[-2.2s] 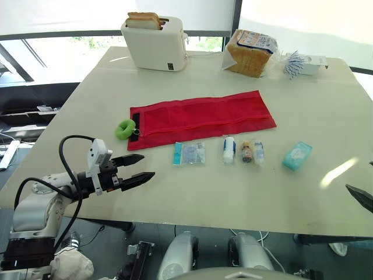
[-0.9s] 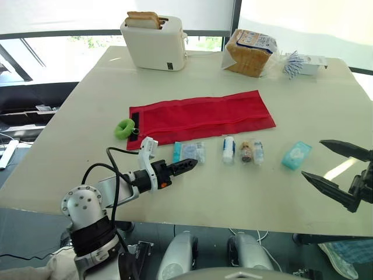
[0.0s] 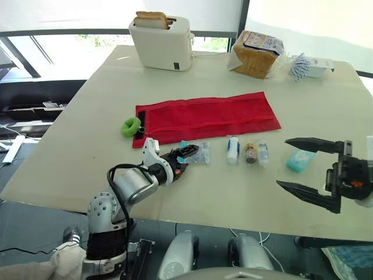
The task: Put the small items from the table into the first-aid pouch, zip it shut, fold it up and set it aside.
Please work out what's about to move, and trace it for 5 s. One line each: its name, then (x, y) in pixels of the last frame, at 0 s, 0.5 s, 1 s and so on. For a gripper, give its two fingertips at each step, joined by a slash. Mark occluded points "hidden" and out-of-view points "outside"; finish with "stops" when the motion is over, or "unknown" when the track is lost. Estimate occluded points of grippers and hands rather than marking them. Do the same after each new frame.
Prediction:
clear packet with teal header: (194, 153) (195, 150) (195, 147) (180, 160) (174, 166) (172, 168) (173, 172) (182, 162) (196, 138) (205, 138) (222, 144)
left gripper: (199, 147)/(195, 153) (194, 147)/(193, 151) (192, 148)/(191, 150) (182, 166)/(181, 169) (174, 168)/(174, 174) (168, 157)/(170, 168) (170, 160)/(172, 168) (181, 154)/(182, 156) (192, 133)/(191, 135) (189, 129)/(190, 133) (180, 122)/(185, 131)
right gripper: (285, 141)/(276, 181) (282, 142)/(272, 180) (280, 144)/(269, 181) (276, 143)/(266, 180) (274, 145)/(265, 183) (274, 149)/(264, 188) (275, 151)/(263, 190) (261, 148)/(245, 176) (224, 140)/(211, 149) (209, 138)/(206, 140) (227, 142)/(224, 144)

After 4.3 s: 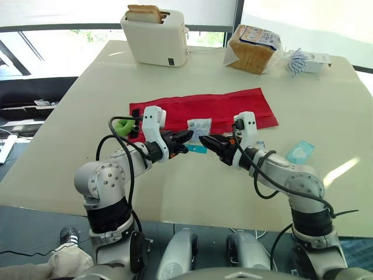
red first-aid pouch: (202, 116) (202, 116) (202, 116) (200, 116) (203, 118) (226, 129) (230, 131) (241, 132) (239, 132) (237, 131) (234, 130)
clear packet with teal header: (198, 136) (215, 142) (232, 148) (252, 166) (257, 170) (258, 171) (250, 174) (258, 189) (231, 174) (205, 159) (191, 150)
white gauze roll with blue label: hidden hidden (230, 148) (228, 148) (230, 149) (234, 162) (227, 162) (239, 162) hidden hidden (227, 160)
small wrapped brown bottle: hidden hidden (248, 151) (246, 150) (246, 150) (260, 156) (256, 157) (266, 159) (264, 159) (263, 158) hidden
small wrapped bandage roll: (260, 151) (260, 151) (260, 151) (259, 150) (259, 150) (272, 160) (268, 164) (279, 169) (277, 168) (275, 167) hidden
teal wipes pack: (299, 155) (299, 155) (299, 155) (298, 154) (298, 154) (307, 161) (300, 157) (312, 164) (310, 162) (309, 161) (307, 159)
left gripper: (193, 131)/(192, 134) (183, 125)/(187, 132) (174, 118)/(183, 130) (204, 111)/(212, 124) (218, 121)/(220, 124) (240, 132)/(241, 136) (205, 116)/(208, 128) (181, 131)/(185, 142) (186, 131)/(189, 140) (190, 132)/(193, 137) (191, 131)/(194, 135)
right gripper: (202, 136)/(199, 138) (220, 141)/(216, 142) (238, 145)/(234, 147) (260, 163)/(256, 165) (265, 166)/(261, 167) (266, 169)/(261, 170) (257, 170)/(252, 172) (265, 185)/(261, 187) (238, 170)/(234, 172) (211, 155)/(207, 157) (196, 145)/(193, 147)

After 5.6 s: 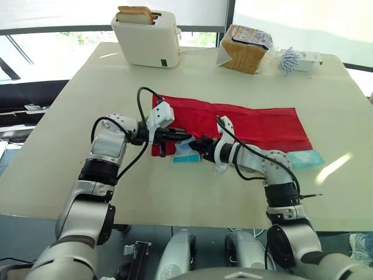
red first-aid pouch: (230, 128) (228, 129) (228, 131) (229, 131) (227, 131) (226, 131) (226, 131) (227, 131) (226, 130) (224, 129) (222, 129)
clear packet with teal header: (186, 149) (185, 149) (182, 149) (183, 149) (182, 146) (182, 145) (182, 144) (181, 144) (180, 144) (178, 143) (176, 143)
left gripper: (188, 132)/(192, 136) (185, 136)/(189, 140) (185, 138)/(188, 141) (185, 138)/(189, 141) (185, 139)/(189, 143) (183, 138)/(186, 142) (183, 138)/(187, 141) (184, 138)/(187, 141) (182, 138)/(186, 141) (180, 138)/(183, 141) (177, 139)/(181, 142)
right gripper: (191, 142)/(188, 144) (191, 140)/(188, 142) (207, 135)/(199, 141) (192, 152)/(189, 155) (189, 146)/(186, 148) (194, 145)/(191, 147) (177, 154)/(174, 157) (173, 155)/(170, 158) (176, 150)/(173, 152) (174, 148)/(171, 151) (174, 148)/(171, 151)

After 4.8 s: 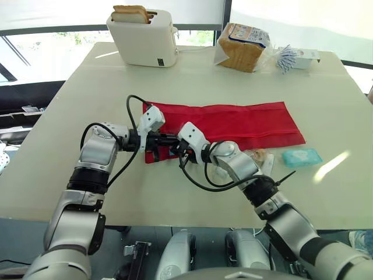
red first-aid pouch: (223, 129) (221, 130) (217, 129) (214, 129) (211, 128) (209, 127) stops
clear packet with teal header: (177, 143) (174, 143) (171, 140) (171, 140) (169, 138) (167, 135) (167, 133) (167, 134) (164, 133) hidden hidden
teal wipes pack: (302, 157) (300, 157) (299, 156) (299, 156) (299, 156) (299, 156) (299, 156) hidden (307, 161) stops
left gripper: (178, 138)/(181, 141) (176, 140)/(180, 143) (172, 138)/(175, 142) (173, 139)/(177, 143) (172, 139)/(176, 143) (172, 138)/(176, 141) (173, 137)/(177, 140) (171, 138)/(175, 141) (173, 132)/(176, 140) (187, 130)/(190, 138) (203, 132)/(205, 136)
right gripper: (173, 148)/(170, 150) (175, 149)/(173, 152) (168, 148)/(166, 150) (175, 145)/(173, 151) (177, 143)/(175, 150) (174, 143)/(173, 147) (174, 140)/(173, 145) (204, 136)/(197, 154) (267, 141)/(252, 171) (299, 147)/(282, 179) (295, 145)/(279, 177)

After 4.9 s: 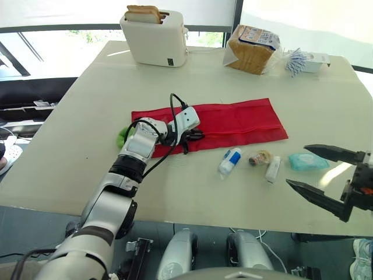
red first-aid pouch: (207, 128) (206, 128) (205, 129) (203, 130) (206, 131) (204, 132) (203, 133) (203, 133) (202, 134) (201, 135) (198, 134)
white gauze roll with blue label: (230, 161) (229, 161) (226, 161) (222, 153) (219, 147) (216, 142) (212, 138) (210, 135) (202, 132) (195, 129) (192, 127)
left gripper: (203, 132)/(205, 136) (202, 132)/(205, 135) (201, 134)/(204, 137) (200, 134)/(203, 137) (205, 133)/(208, 136) (204, 134)/(207, 137) (203, 135)/(207, 138) (203, 135)/(206, 138) (201, 135)/(204, 138) (199, 135)/(202, 138) (195, 133)/(199, 137)
right gripper: (304, 147)/(286, 180) (263, 137)/(254, 167) (224, 148)/(228, 169) (224, 149)/(222, 158) (219, 146)/(215, 150) (218, 145)/(214, 149) (218, 143)/(214, 147) (217, 138)/(213, 144) (219, 135)/(210, 147) (221, 132)/(207, 150) (283, 153)/(264, 175)

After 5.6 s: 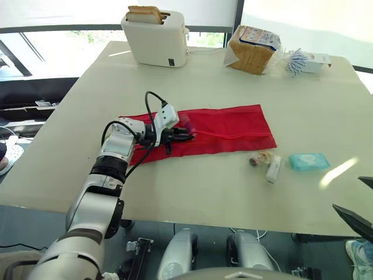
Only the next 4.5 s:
red first-aid pouch: (195, 133) (195, 133) (195, 133) (197, 133) (200, 135) (204, 136) (208, 138) (207, 139) (218, 133) (215, 134)
clear packet with teal header: (147, 138) (148, 138) (149, 138) (150, 138) (152, 140) (155, 142) (157, 144) (156, 145) (162, 150) (162, 148)
white gauze roll with blue label: (188, 125) (188, 125) (188, 126) (190, 127) (193, 129) (197, 131) stops
small wrapped bandage roll: (273, 169) (273, 169) (273, 169) (273, 169) (275, 166) (255, 157) (217, 145) (207, 136) stops
left gripper: (190, 131)/(195, 137) (193, 131)/(197, 136) (196, 131)/(199, 135) (198, 131)/(202, 134) (201, 131)/(205, 135) (205, 131)/(209, 135) (207, 132)/(212, 135) (206, 134)/(210, 137) (204, 135)/(208, 139) (205, 131)/(209, 134)
right gripper: (358, 177)/(332, 204) (343, 177)/(318, 203) (320, 175)/(295, 190) (292, 170)/(270, 173) (283, 169)/(268, 172) (263, 164)/(253, 165) (225, 149)/(217, 152) (213, 139)/(208, 143) (224, 135)/(212, 146) (261, 142)/(246, 163)

